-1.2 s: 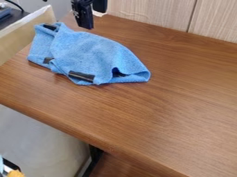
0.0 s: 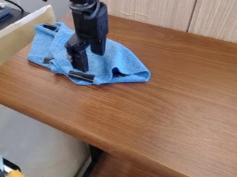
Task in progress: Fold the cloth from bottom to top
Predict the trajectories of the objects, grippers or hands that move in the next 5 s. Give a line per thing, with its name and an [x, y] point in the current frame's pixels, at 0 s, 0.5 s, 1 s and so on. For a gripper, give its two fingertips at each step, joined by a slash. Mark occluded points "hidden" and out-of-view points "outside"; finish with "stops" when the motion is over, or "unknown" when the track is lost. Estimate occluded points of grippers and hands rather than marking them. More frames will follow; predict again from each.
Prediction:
blue cloth: [87, 57] [87, 57] [87, 57] [86, 58] [85, 58] [85, 56] [91, 49] [100, 41] [98, 40] stops
black robot gripper: [81, 71]/[98, 54] [79, 85]/[96, 68] [80, 92]/[94, 78] [84, 89]/[92, 81] [86, 83]/[90, 78] [89, 66]/[93, 62] [108, 36]/[112, 33] [124, 20]/[128, 17] [130, 25]/[134, 21] [132, 34]/[137, 30] [129, 35]/[138, 30]

